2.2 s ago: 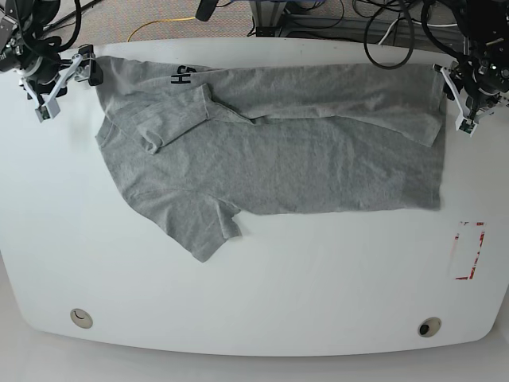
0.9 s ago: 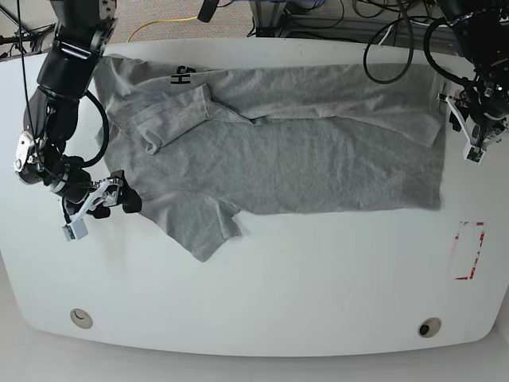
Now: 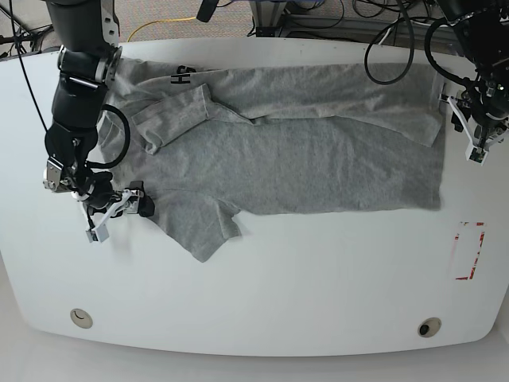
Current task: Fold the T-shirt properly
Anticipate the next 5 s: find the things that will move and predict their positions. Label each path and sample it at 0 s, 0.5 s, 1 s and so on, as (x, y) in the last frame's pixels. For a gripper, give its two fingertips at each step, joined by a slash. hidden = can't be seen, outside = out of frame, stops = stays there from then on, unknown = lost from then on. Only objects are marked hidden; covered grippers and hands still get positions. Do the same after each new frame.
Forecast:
grey T-shirt with black lettering: (262, 143) (262, 143) (262, 143) (262, 143) (263, 144) (265, 148) (268, 152) (263, 136) (261, 129) stops
robot's left gripper: (474, 140)/(459, 134) (477, 165)/(462, 160) (480, 199)/(450, 202) (452, 199)/(425, 206) (437, 207)/(417, 212) (422, 208)/(420, 209) (437, 215)/(435, 215) (438, 189)/(436, 188) (435, 157)/(432, 155) (452, 155)/(427, 146) (462, 172)/(436, 160)
robot's right gripper: (148, 214)/(120, 214) (165, 211)/(148, 212) (157, 207)/(156, 207) (157, 207)/(156, 207) (157, 207)/(156, 207) (154, 209)/(153, 209) (141, 226)/(140, 226) (115, 201)/(114, 201) (117, 149)/(111, 151) (127, 151)/(89, 160) (174, 177)/(140, 188)

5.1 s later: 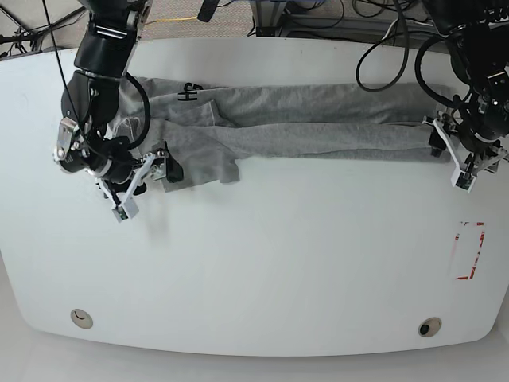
robot's left gripper: (462, 171)/(435, 160) (459, 160)/(433, 148) (459, 159)/(433, 147) (458, 159)/(432, 147) (457, 157)/(432, 145) (457, 156)/(431, 145) (456, 150)/(430, 138) (467, 148)/(441, 139) (485, 136)/(452, 134) (463, 134)/(438, 137) (453, 142)/(429, 145)
robot's right gripper: (178, 181)/(145, 191) (189, 186)/(160, 192) (184, 184)/(169, 187) (183, 191)/(182, 191) (173, 174)/(172, 175) (167, 129)/(166, 130) (164, 109)/(154, 114) (160, 116)/(141, 122) (190, 108)/(172, 117) (183, 113)/(164, 122) (183, 114)/(165, 121)

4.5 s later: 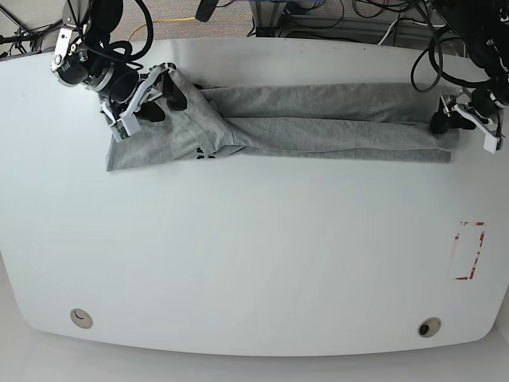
grey T-shirt with black lettering: (268, 123) (268, 123) (269, 123) (270, 124) (271, 124) (265, 125) (249, 126) (240, 125) stops
robot's left gripper: (463, 134)/(438, 137) (453, 142)/(429, 145) (439, 139)/(424, 140) (428, 138)/(426, 139) (440, 143)/(436, 142) (393, 152)/(389, 150) (341, 151)/(338, 148) (336, 157)/(320, 143) (313, 169)/(293, 149) (366, 158)/(351, 148) (360, 148)/(347, 140)
robot's right gripper: (183, 113)/(164, 122) (183, 114)/(165, 121) (183, 115)/(165, 123) (179, 115)/(163, 120) (174, 117)/(169, 118) (183, 115)/(177, 117) (182, 115)/(177, 116) (181, 115)/(176, 117) (180, 116)/(175, 117) (188, 128)/(166, 137) (131, 145)/(98, 148)

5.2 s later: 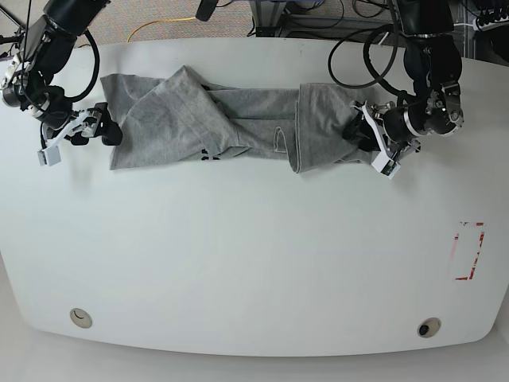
grey T-shirt with black lettering: (239, 123) (239, 123) (239, 121) (223, 128) (194, 142) (164, 156) (176, 158) (183, 159) stops
robot's left gripper: (360, 148)/(347, 140) (361, 148)/(347, 140) (361, 148)/(348, 140) (345, 155)/(332, 146) (293, 175)/(279, 169) (236, 182)/(223, 177) (231, 180)/(218, 176) (231, 179)/(218, 176) (231, 179)/(218, 176) (229, 182)/(212, 179) (262, 215)/(242, 209)
robot's right gripper: (115, 142)/(85, 141) (119, 141)/(94, 135) (161, 142)/(135, 140) (141, 142)/(138, 142) (106, 156)/(103, 157) (126, 175)/(124, 176) (163, 179)/(160, 180) (192, 183)/(189, 184) (226, 177)/(192, 194) (196, 187)/(158, 205) (185, 162)/(149, 181)

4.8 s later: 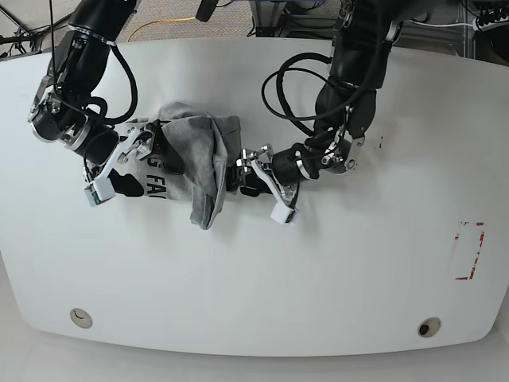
grey T-shirt with black lettering: (180, 158) (187, 159) (191, 158) (196, 155) (197, 155) (197, 155) (197, 155) (215, 158) (232, 160) (249, 163) (255, 168)
robot's left gripper: (242, 197)/(222, 193) (317, 208)/(299, 203) (345, 183)/(326, 175) (342, 185)/(323, 176) (292, 173)/(273, 158) (224, 157)/(211, 141) (215, 153)/(207, 144) (218, 155)/(210, 146) (244, 185)/(236, 177) (266, 212)/(257, 203) (268, 228)/(259, 219)
robot's right gripper: (177, 178)/(141, 196) (212, 153)/(176, 176) (241, 140)/(207, 168) (283, 106)/(258, 142) (201, 155)/(169, 177) (139, 195)/(135, 197) (145, 201)/(141, 203) (153, 193)/(150, 194) (166, 161)/(163, 162) (223, 136)/(220, 138) (211, 146)/(207, 148)

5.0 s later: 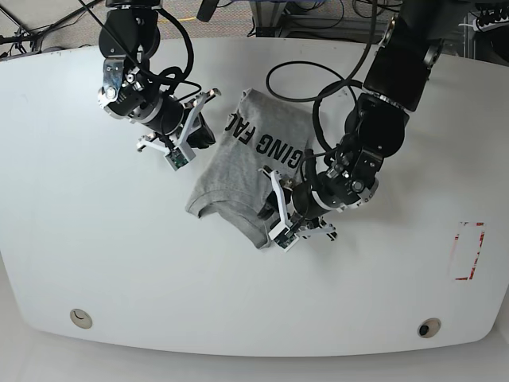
grey T-shirt with black lettering: (255, 168) (255, 168) (258, 172) (334, 185) (438, 172) (495, 147) (498, 140) stops
robot's left gripper: (268, 228)/(259, 219) (295, 208)/(254, 196) (277, 194)/(238, 173) (348, 206)/(310, 189) (459, 186)/(422, 175) outside/(488, 153) outside/(492, 168) (479, 195)/(439, 182) (430, 136)/(391, 121) (413, 34)/(375, 18) outside
robot's right gripper: (211, 146)/(207, 148) (160, 154)/(157, 156) (153, 154)/(149, 155) (151, 153)/(148, 154) (147, 150)/(144, 151) (148, 143)/(144, 145) (148, 144)/(144, 146) (148, 134)/(144, 136) (141, 88)/(137, 89) (155, 20)/(152, 20) outside

